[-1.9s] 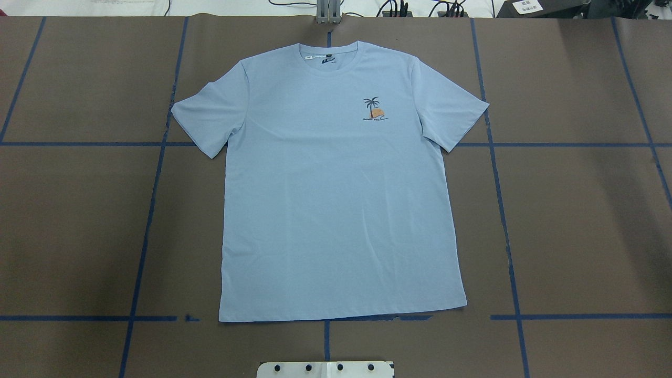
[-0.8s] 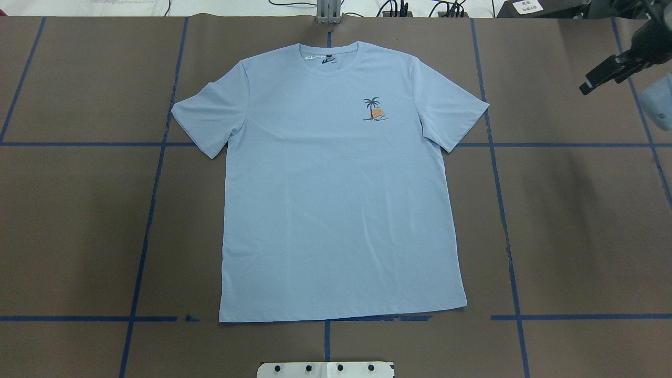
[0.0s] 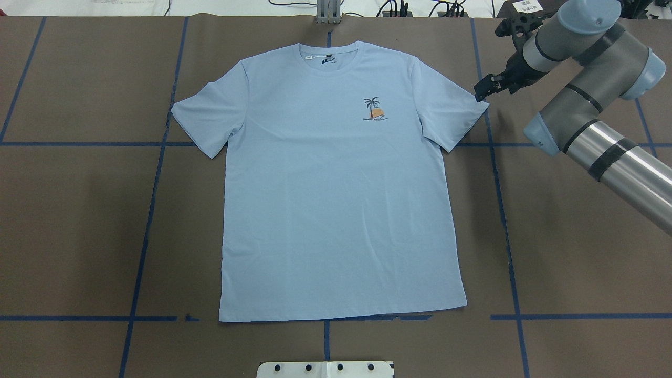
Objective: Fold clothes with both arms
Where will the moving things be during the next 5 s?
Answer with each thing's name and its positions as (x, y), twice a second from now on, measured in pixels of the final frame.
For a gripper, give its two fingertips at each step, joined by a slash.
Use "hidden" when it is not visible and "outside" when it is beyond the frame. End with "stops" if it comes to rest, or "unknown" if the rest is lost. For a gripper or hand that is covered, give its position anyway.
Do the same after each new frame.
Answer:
robot's left gripper: outside outside outside outside outside outside outside outside outside/(6, 55) (79, 69)/(119, 70) (146, 95)/(181, 90)
robot's right gripper: (478, 99)/(509, 91) (469, 105)/(497, 97) (471, 109)/(496, 102) (479, 108)/(485, 106) (476, 103)/(476, 103) (443, 92)/(443, 92) (387, 77)/(388, 77) (368, 75)/(385, 68) (364, 77)/(397, 67) (402, 77)/(440, 74) (438, 83)/(478, 85)

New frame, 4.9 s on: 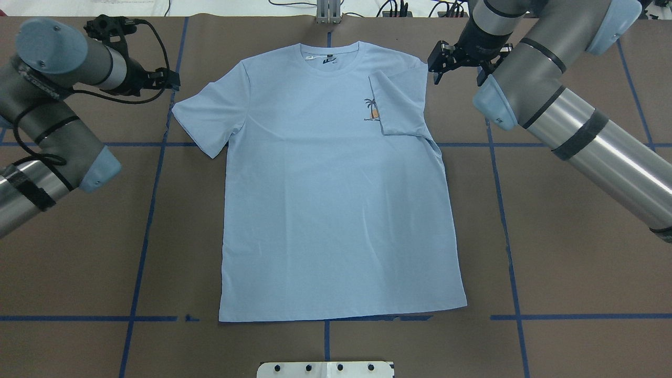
robot's left gripper: (139, 91)/(175, 87) (161, 105)/(195, 102) (166, 108)/(190, 106) (183, 104)/(184, 104) (216, 90)/(217, 90) (286, 85)/(287, 85) (284, 85)/(302, 78) (276, 96)/(311, 85) (221, 126)/(259, 119) (161, 155)/(205, 153) (155, 163)/(199, 161)
robot's right gripper: (436, 82)/(475, 83) (441, 87)/(481, 89) (437, 90)/(476, 93) (436, 93)/(475, 96) (436, 95)/(476, 97) (435, 96)/(474, 99) (432, 97)/(472, 101) (426, 109)/(466, 112) (431, 169)/(471, 172) (437, 247)/(476, 253) (445, 284)/(485, 286)

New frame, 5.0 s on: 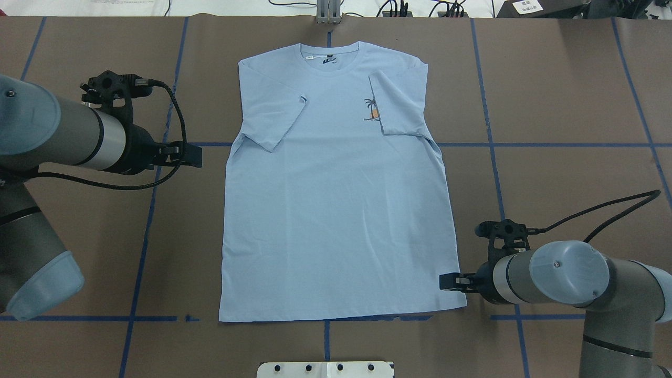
robot's left gripper: (155, 163)/(199, 162) (155, 163)/(199, 162) (155, 163)/(199, 162) (156, 163)/(200, 161) (157, 162)/(200, 161) (169, 197)/(212, 189) (205, 289)/(247, 275) (203, 314)/(244, 300) (202, 322)/(242, 309) (207, 325)/(242, 315) (216, 323)/(238, 316)
robot's right gripper: (445, 285)/(485, 287) (444, 293)/(484, 295) (443, 297)/(472, 298) (447, 300)/(470, 301) (458, 301)/(459, 301) (451, 297)/(452, 297) (444, 293)/(445, 293) (439, 291)/(440, 291) stops

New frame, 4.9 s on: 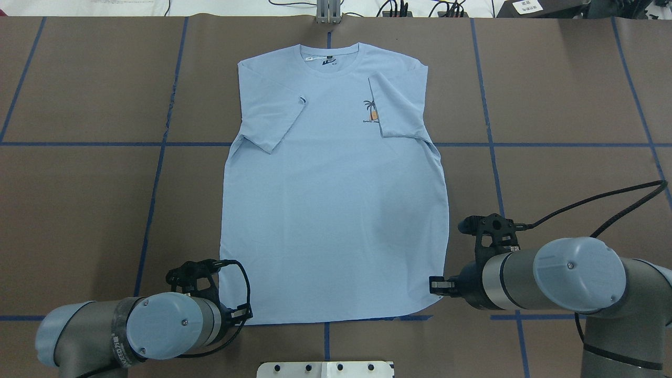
light blue T-shirt: (334, 190) (333, 191) (333, 191) (333, 204) (335, 234) (333, 237) (332, 240) (333, 209) (331, 192) (331, 182) (333, 174)
robot's left gripper: (216, 323)/(238, 316) (225, 318)/(233, 315) (233, 315)/(234, 314) (222, 324)/(224, 323) (219, 365)/(220, 365) outside (211, 356)/(213, 356) (203, 282)/(205, 282) (211, 203)/(213, 203) (216, 150)/(217, 150) (221, 134)/(223, 133)
robot's right gripper: (438, 290)/(439, 290) (438, 289)/(439, 289) (439, 289)/(440, 289) (450, 300)/(451, 300) (474, 356)/(475, 356) outside (459, 297)/(460, 297) (449, 217)/(450, 218) (429, 151)/(430, 151) (426, 104)/(426, 104) (420, 89)/(421, 90)

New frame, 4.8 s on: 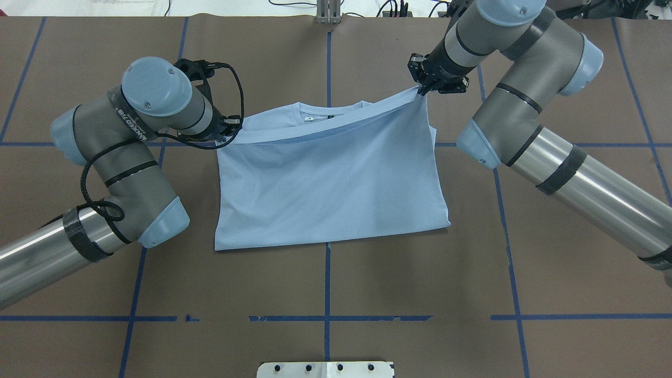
robot's left gripper: (221, 138)/(222, 137) (220, 132)/(221, 131) (226, 127)/(227, 127) (226, 125)/(227, 124) (229, 123)/(232, 122) (217, 123)/(249, 116) (220, 120)/(257, 112) (221, 120)/(259, 111) stops
robot's right gripper: (421, 92)/(422, 92) (422, 91)/(423, 91) (429, 93)/(429, 93) (429, 94)/(430, 95) (428, 100)/(429, 100) (426, 103)/(447, 111) (427, 138)/(460, 150) (420, 191)/(455, 200) (422, 207)/(453, 214) (428, 215)/(447, 219) (444, 225)/(444, 225)

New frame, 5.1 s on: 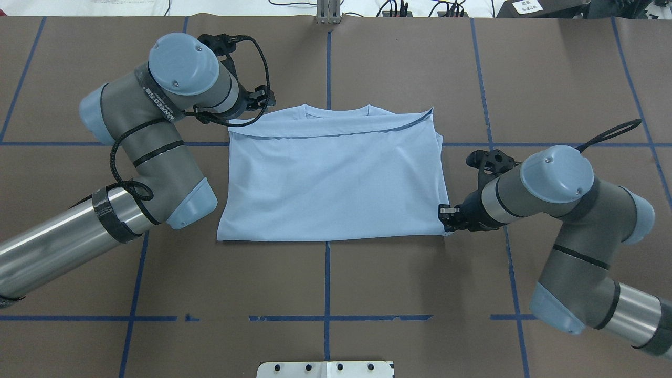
light blue T-shirt: (335, 175) (363, 213) (383, 242) (387, 253) (390, 259) (390, 259) (388, 257) (385, 254) (382, 250) (365, 224) (344, 189)
robot's left gripper: (226, 118)/(264, 108) (228, 118)/(266, 108) (231, 124)/(269, 113) (235, 145)/(273, 134) (246, 219)/(282, 201) (249, 259)/(281, 237) (250, 263)/(277, 244) (264, 254)/(264, 253) (257, 219)/(257, 218) (268, 145)/(269, 144) (269, 87)/(270, 87)
robot's right gripper: (446, 227)/(447, 227) (464, 283)/(465, 283) (473, 357)/(473, 357) (476, 374)/(487, 374) (455, 308)/(496, 314) (452, 277)/(493, 286) (447, 272)/(488, 281) (447, 271)/(488, 280) (448, 269)/(489, 278) (450, 264)/(491, 274) (451, 256)/(490, 267)

